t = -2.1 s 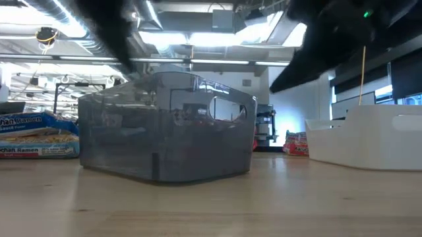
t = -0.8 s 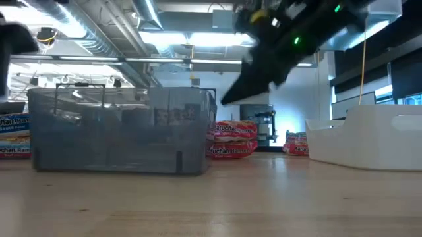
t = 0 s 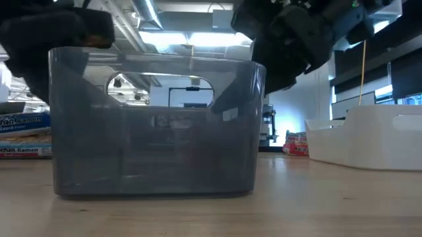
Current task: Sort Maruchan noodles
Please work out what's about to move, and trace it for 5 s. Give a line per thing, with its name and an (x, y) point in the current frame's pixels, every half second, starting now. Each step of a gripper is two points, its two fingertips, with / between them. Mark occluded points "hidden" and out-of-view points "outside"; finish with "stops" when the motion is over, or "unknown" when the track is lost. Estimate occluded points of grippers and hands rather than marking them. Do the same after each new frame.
translucent gray plastic bin: (157, 124) (207, 126) (207, 126) (207, 126) (207, 126) (207, 126) (207, 126) (207, 126) (207, 126) (207, 126) (204, 125)
red beef ramen packet: (230, 131) (221, 130) (221, 130) (221, 130) (221, 130) (221, 129) (218, 124) (219, 124) (221, 127) (222, 127) (234, 123)
robot's left gripper: (94, 128)/(98, 128) (130, 120)/(133, 119) (132, 91)/(136, 88) (168, 114)/(173, 110) (179, 137)/(184, 135) (189, 132)/(193, 130) (194, 128)/(197, 125) (191, 129)/(195, 127) (188, 134)/(191, 132) (188, 134)/(192, 132) (197, 123)/(202, 120)
robot's right gripper: (217, 100)/(214, 104) (223, 98)/(221, 102) (245, 71)/(249, 80) (240, 102)/(247, 112) (227, 117)/(235, 131) (213, 102)/(220, 119) (210, 98)/(216, 115) (215, 108)/(222, 123) (222, 116)/(234, 133) (214, 107)/(222, 129) (208, 77)/(210, 105)

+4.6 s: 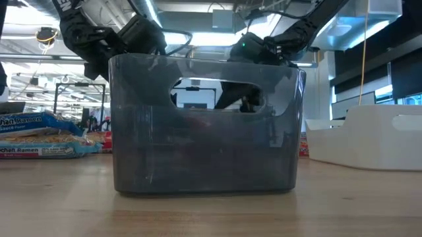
translucent gray plastic bin: (207, 126) (203, 125) (199, 125) (198, 124) (198, 124) (198, 124) (198, 124) (198, 124) (201, 125) (205, 126) (208, 126)
red beef ramen packet: (223, 127) (237, 122) (251, 117) (253, 117) (253, 117) (252, 118) (231, 80) (210, 42) (202, 41) (208, 60) (213, 89)
robot's left gripper: (188, 134)/(192, 132) (198, 122)/(203, 119) (196, 124)/(201, 122) (195, 125)/(200, 123) (194, 126)/(198, 124) (194, 126)/(199, 124) (171, 101)/(173, 96) (127, 111)/(124, 104) (145, 129)/(144, 124) (157, 121)/(157, 116) (157, 121)/(157, 116)
robot's right gripper: (212, 100)/(219, 123) (209, 77)/(210, 103) (223, 84)/(223, 97) (256, 73)/(249, 82) (262, 95)/(255, 95) (260, 125)/(256, 119) (260, 92)/(258, 90) (226, 10)/(224, 16) (215, 22)/(213, 28) (226, 40)/(224, 45) (235, 75)/(233, 79)

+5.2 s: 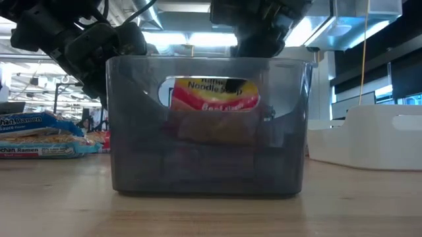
red beef ramen packet: (214, 103) (212, 120) stops
robot's left gripper: (158, 120)/(158, 115) (158, 120)/(158, 114) (158, 120)/(158, 114) (158, 120)/(158, 114) (147, 118)/(148, 114) (158, 129)/(162, 129) (171, 144)/(174, 145) (181, 152)/(184, 153) (184, 149)/(187, 150) (173, 141)/(176, 143) (176, 90)/(180, 85)
robot's right gripper: (228, 85)/(227, 88) (225, 101)/(224, 104) (220, 90)/(222, 94) (220, 81)/(222, 86) (245, 75)/(246, 81) (240, 106)/(246, 115) (235, 128)/(245, 144) (221, 134)/(233, 151) (208, 123)/(216, 141) (215, 116)/(217, 122) (230, 74)/(231, 78)

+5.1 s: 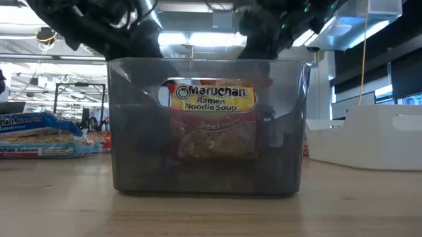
red beef ramen packet: (213, 121) (213, 120) (213, 120) (213, 120) (212, 128) (208, 158) stops
red beef ramen packet: (231, 99) (241, 45) (243, 31) (245, 23) (246, 18) (238, 22) (205, 50) (173, 78) (163, 104) (154, 130) (149, 142)
robot's left gripper: (178, 82)/(181, 75) (193, 23)/outside (203, 12)/outside (217, 2)/outside (237, 21)/outside (235, 20)/(236, 9) (210, 31)/(210, 23) (173, 75)/(173, 72) (157, 117)/(157, 116) (164, 78)/(163, 73) (164, 79)/(159, 69)
robot's right gripper: (230, 63)/(230, 68) (240, 38)/(238, 47) (236, 38)/(237, 46) (247, 6)/(245, 18) (244, 5)/(242, 17) (243, 1)/(240, 15) (283, 8)/(274, 32) (297, 19)/(286, 40) (290, 14)/(278, 41) (274, 0)/(266, 28) (234, 49)/(228, 70)

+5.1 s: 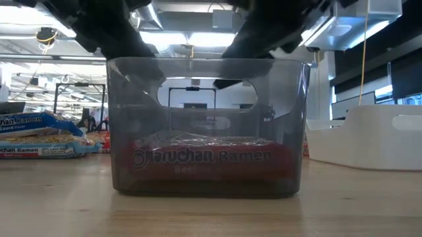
translucent gray plastic bin: (208, 126) (208, 126) (207, 126) (206, 126) (224, 127) (224, 127) (224, 127) (227, 127) (231, 127) (239, 126) (237, 124)
red beef ramen packet: (208, 159) (208, 159) (207, 158) (206, 157) (224, 156) (224, 156) (224, 156) (226, 156) (228, 155) (236, 155) (233, 145)
robot's left gripper: (163, 78)/(158, 68) (163, 79)/(158, 70) (163, 79)/(159, 71) (164, 79)/(160, 72) (164, 79)/(160, 71) (165, 76)/(161, 68) (152, 72)/(141, 54) (89, 68)/(51, 27) (172, 181)/(168, 183) (189, 178)/(192, 179) (187, 179)/(189, 181)
robot's right gripper: (222, 60)/(218, 79) (181, 122)/(186, 128) (181, 148)/(182, 147) (185, 157)/(185, 157) (191, 95)/(191, 95) (217, 99)/(217, 100) (218, 104)/(221, 115) (221, 125)/(224, 133) (226, 139)/(232, 147) (250, 126)/(249, 149) (255, 73)/(249, 117)

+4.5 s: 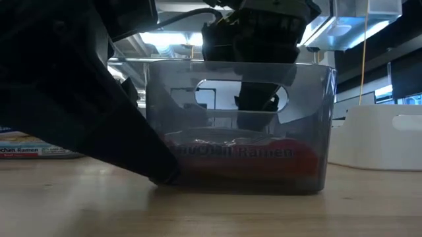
translucent gray plastic bin: (239, 126) (237, 124) (235, 121) (235, 121) (235, 116) (235, 126) (235, 130) (235, 130) (236, 129) (236, 130) (226, 129)
red beef ramen packet: (236, 155) (233, 145) (229, 135) (229, 135) (237, 138) (236, 151) (234, 155) (234, 155) (235, 155) (235, 156) (225, 156)
robot's left gripper: (189, 178)/(192, 179) (187, 179)/(189, 181) (187, 180)/(189, 182) (188, 179)/(191, 179) (189, 178)/(194, 178) (197, 171)/(204, 170) (153, 133)/(143, 118) (154, 124)/(144, 106) (153, 124)/(144, 106) (152, 91)/(141, 61) outside
robot's right gripper: (250, 126)/(249, 149) (255, 73)/(249, 117) (241, 19)/(236, 77) (238, 13)/(233, 73) outside/(228, 47) (234, 59)/(232, 85) (276, 40)/(258, 70) (241, 114)/(228, 116) (232, 138)/(232, 138) (236, 116)/(236, 116) (221, 105)/(221, 105)

